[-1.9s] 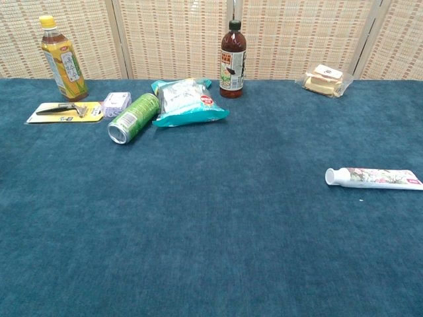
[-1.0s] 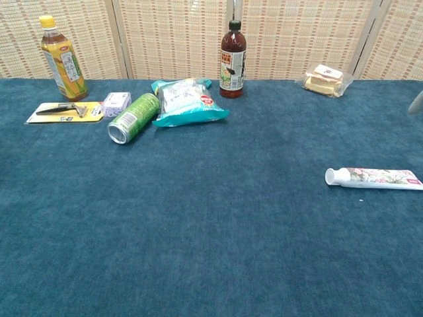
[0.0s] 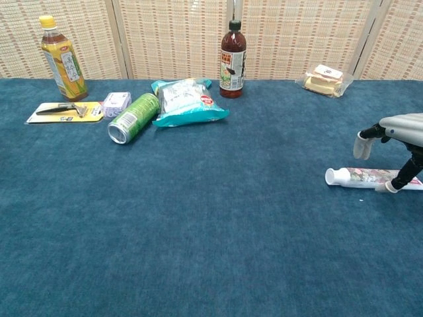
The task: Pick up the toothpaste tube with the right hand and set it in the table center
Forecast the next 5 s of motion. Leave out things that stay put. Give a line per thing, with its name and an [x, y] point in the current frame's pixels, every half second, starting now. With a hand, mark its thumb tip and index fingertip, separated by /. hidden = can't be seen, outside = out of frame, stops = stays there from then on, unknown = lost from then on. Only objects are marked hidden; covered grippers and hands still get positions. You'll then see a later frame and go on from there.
white floral toothpaste tube: [374, 178] [374, 178] [374, 178] [379, 181] [379, 186] [372, 182] [354, 158] [329, 140] [287, 145] [255, 157] [244, 163]
left robot hand: outside outside outside outside outside outside outside [17, 119]/[57, 89] [50, 126]/[94, 94] [93, 146]/[141, 114] [116, 162]/[166, 131]
right robot hand: [377, 189]/[357, 157] [358, 192]/[344, 165] [358, 190]/[348, 168] [362, 192]/[354, 172] [357, 192]/[355, 174] [346, 183]/[345, 166] [328, 158]/[324, 139] [303, 141]/[293, 119] [262, 150]/[245, 127] [231, 164]/[212, 142] [220, 172]/[201, 149]

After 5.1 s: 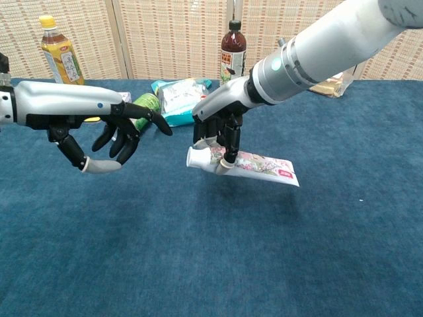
white floral toothpaste tube: [242, 164] [239, 166] [235, 170] [237, 167] [237, 165] [237, 162] [232, 169] [227, 170] [228, 162] [235, 165] [229, 178]
left robot hand: [120, 165]/[171, 134] [130, 177]/[182, 148] [141, 185]/[192, 157] [137, 184]/[188, 158] [135, 185]/[184, 161] [132, 187]/[181, 163] [129, 190]/[173, 172] [130, 189]/[170, 174] [127, 188]/[169, 172] [107, 177]/[150, 159] [98, 172]/[140, 153]
right robot hand: [218, 173]/[200, 150] [216, 175]/[198, 151] [211, 178]/[197, 155] [210, 178]/[194, 154] [209, 178]/[191, 153] [207, 176]/[191, 152] [207, 176]/[191, 152] [205, 174]/[190, 150] [210, 167]/[194, 143] [220, 169]/[203, 146] [222, 165]/[187, 136]

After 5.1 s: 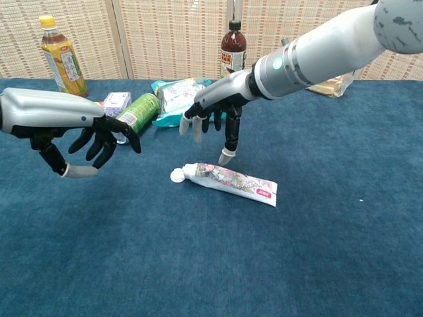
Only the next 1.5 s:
left robot hand: [96, 171]/[139, 153] [82, 142]/[119, 119] outside outside
right robot hand: [221, 164]/[182, 133] [248, 118]/[213, 83] [380, 88]/[357, 44] outside

